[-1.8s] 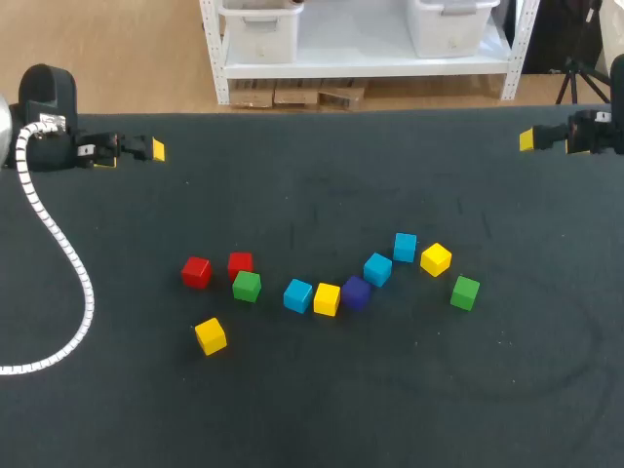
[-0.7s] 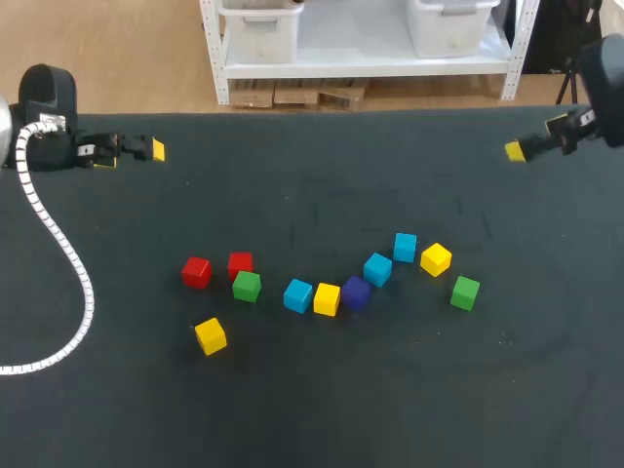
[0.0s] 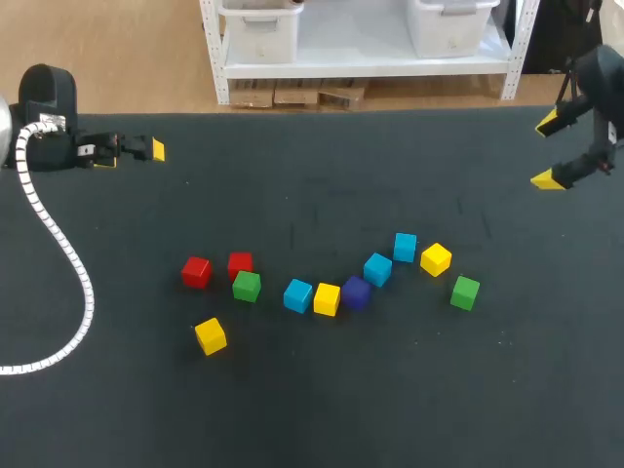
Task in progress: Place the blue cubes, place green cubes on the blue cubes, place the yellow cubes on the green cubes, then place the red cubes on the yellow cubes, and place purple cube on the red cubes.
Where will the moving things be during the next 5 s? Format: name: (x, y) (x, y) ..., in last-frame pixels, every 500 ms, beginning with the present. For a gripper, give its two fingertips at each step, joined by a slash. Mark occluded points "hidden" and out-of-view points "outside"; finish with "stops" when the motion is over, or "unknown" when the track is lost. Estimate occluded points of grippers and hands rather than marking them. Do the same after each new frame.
blue cube: (377, 269) (377, 269) (377, 269) (377, 269) (377, 269) (377, 270) (377, 270) (366, 257) (349, 245) (331, 239) (326, 238)
robot's right gripper: (537, 182)/(541, 134) (503, 193)/(476, 143) (464, 228)/(411, 190) (432, 247)/(374, 220) (410, 270)/(359, 238) (396, 269)/(367, 250) (390, 271)/(371, 259) (378, 266)/(363, 254) (360, 247)/(355, 232) (339, 245)/(339, 230) (332, 242)/(333, 227)

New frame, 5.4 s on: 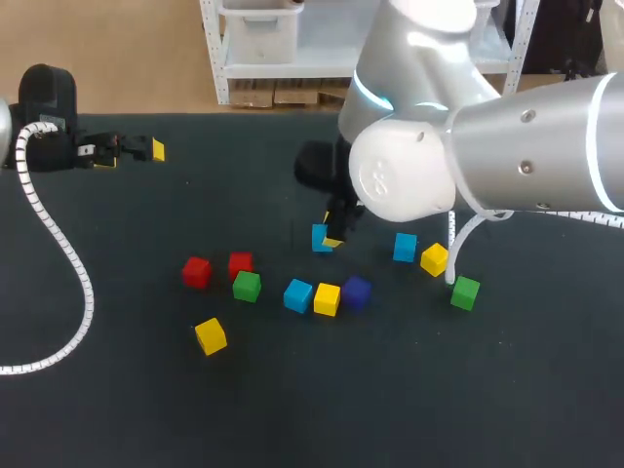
blue cube: (405, 248) (405, 248) (405, 248) (405, 248) (405, 248) (405, 248) (405, 248) (403, 248) (392, 244) (371, 236) (352, 235)
robot's right gripper: (330, 243)/(330, 229) (329, 244)/(329, 229) (329, 243)/(329, 229) (329, 245)/(329, 227) (336, 250)/(336, 210) (387, 247)/(391, 207) (411, 268)/(416, 226) (414, 263)/(416, 240) (408, 253)/(409, 239) (376, 242)/(375, 227) (362, 241)/(360, 227)

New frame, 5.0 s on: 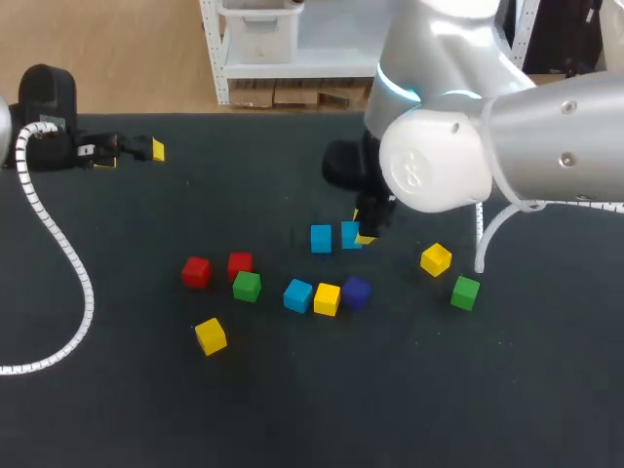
robot's left gripper: (114, 160)/(158, 155) (114, 160)/(158, 155) (114, 160)/(158, 155) (114, 160)/(158, 155) (114, 160)/(158, 155) (114, 160)/(158, 155) (114, 160)/(158, 155) (114, 160)/(158, 155) (114, 160)/(158, 155) (136, 145)/(177, 162) (133, 156)/(155, 199)
robot's right gripper: (362, 241)/(360, 227) (361, 243)/(359, 229) (360, 244)/(358, 230) (359, 244)/(357, 230) (360, 244)/(359, 230) (365, 251)/(362, 221) (396, 237)/(391, 197) (469, 236)/(450, 194) (496, 239)/(469, 199) stops

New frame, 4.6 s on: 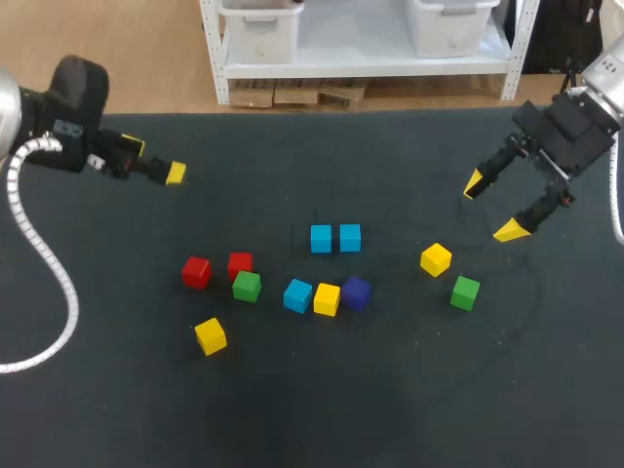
blue cube: (297, 295) (297, 295) (297, 295) (297, 295) (297, 295) (297, 295) (297, 295) (297, 295) (299, 293) (287, 269) (288, 252)
robot's left gripper: (140, 150)/(178, 173) (135, 154)/(152, 201) (169, 163)/(160, 220) (252, 216)/(218, 267) (292, 239)/(255, 285) (295, 260)/(270, 307) (298, 271)/(273, 319) (304, 269)/(278, 316) (297, 283)/(288, 299) (283, 256)/(276, 272) (276, 238)/(273, 254)

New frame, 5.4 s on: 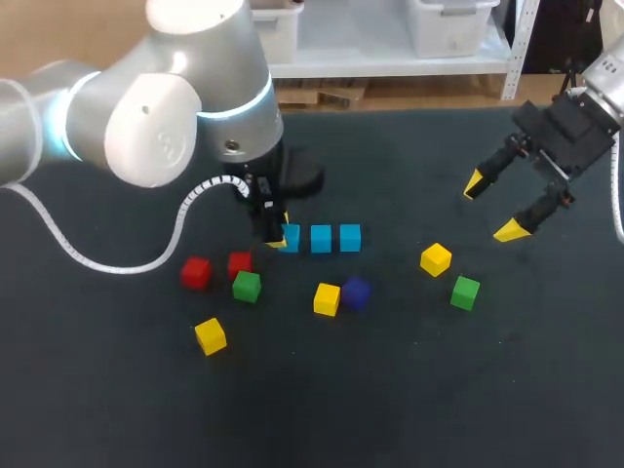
robot's left gripper: (282, 227)/(280, 243) (283, 228)/(282, 243) (281, 228)/(280, 243) (284, 228)/(283, 243) (282, 228)/(282, 243) (281, 230)/(281, 244) (280, 229)/(280, 244) (281, 214)/(279, 253) (279, 188)/(264, 233) (256, 192)/(233, 239) (248, 195)/(225, 244)

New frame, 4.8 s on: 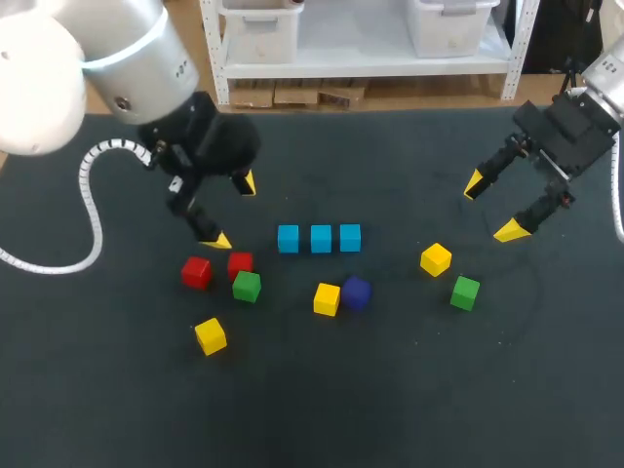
green cube: (247, 287) (247, 287) (247, 287) (247, 287) (247, 287) (247, 287) (247, 285) (254, 269) (260, 253) (282, 226) (303, 216)
red cube: (240, 266) (240, 266) (240, 266) (240, 266) (231, 267) (226, 268) stops
robot's left gripper: (249, 194)/(226, 243) (253, 206)/(224, 255) (275, 245)/(246, 293) (273, 269)/(249, 313) (256, 271)/(236, 315) (246, 275)/(229, 320) (246, 271)/(231, 311) (245, 282)/(240, 297) (255, 246)/(251, 262) (275, 216)/(272, 232) (299, 206)/(297, 221)

